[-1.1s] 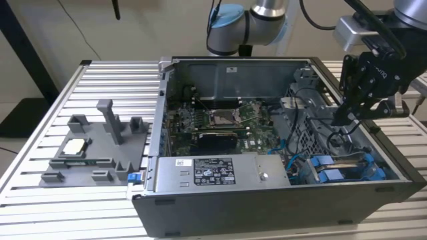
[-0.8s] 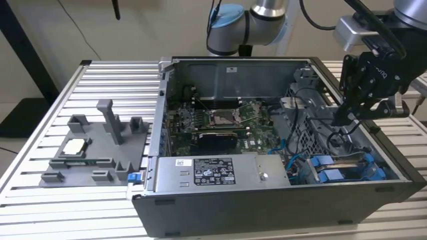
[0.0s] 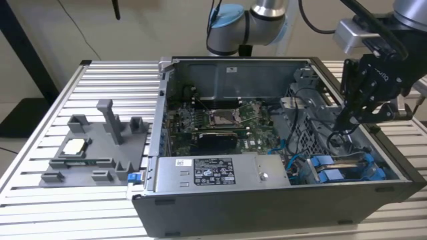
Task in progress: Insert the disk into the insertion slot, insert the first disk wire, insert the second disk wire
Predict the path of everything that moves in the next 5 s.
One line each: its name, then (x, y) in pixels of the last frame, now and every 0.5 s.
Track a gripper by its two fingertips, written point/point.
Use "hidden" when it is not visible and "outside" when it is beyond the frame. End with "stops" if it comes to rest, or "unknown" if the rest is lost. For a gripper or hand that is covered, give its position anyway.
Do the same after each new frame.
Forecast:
gripper: (342, 123)/(344, 127) (343, 126)/(345, 130) (342, 130)/(345, 134) (343, 134)/(345, 138) (344, 137)/(346, 141) (345, 139)/(347, 143) (345, 139)/(347, 143) (346, 140)/(349, 145) (350, 144)/(352, 149) (352, 148)/(355, 152) (353, 148)/(355, 153)

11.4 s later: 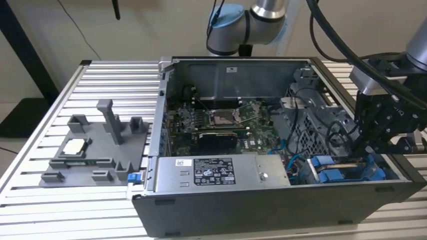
gripper: (358, 150)/(360, 154) (358, 150)/(361, 154) (357, 150)/(360, 154) (357, 150)/(359, 154) (355, 150)/(358, 154) (354, 152)/(357, 156) (354, 148)/(359, 156) (358, 142)/(363, 150) (363, 136)/(368, 143) (364, 134)/(369, 141) (366, 133)/(372, 141)

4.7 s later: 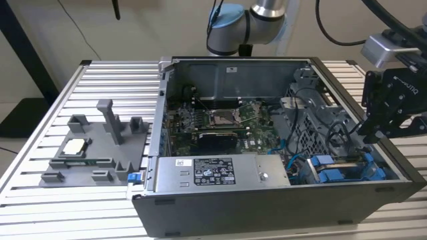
gripper: (364, 134)/(369, 141) (368, 133)/(374, 141) (375, 133)/(381, 141) (379, 133)/(385, 140) (382, 133)/(388, 140) (383, 132)/(389, 140) (383, 132)/(389, 140) (383, 132)/(389, 140) stops

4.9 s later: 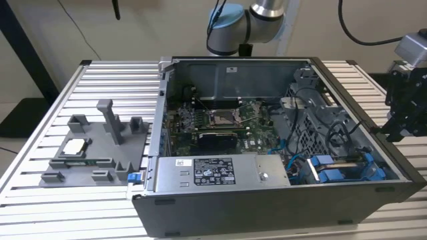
gripper: (386, 132)/(392, 140) (387, 132)/(394, 139) (388, 132)/(394, 139) (388, 129)/(394, 137) (386, 127)/(392, 134) (382, 124)/(388, 131) (379, 123)/(385, 130) (376, 124)/(381, 131) (374, 122)/(379, 129) (374, 123)/(376, 126) (374, 123)/(375, 126)

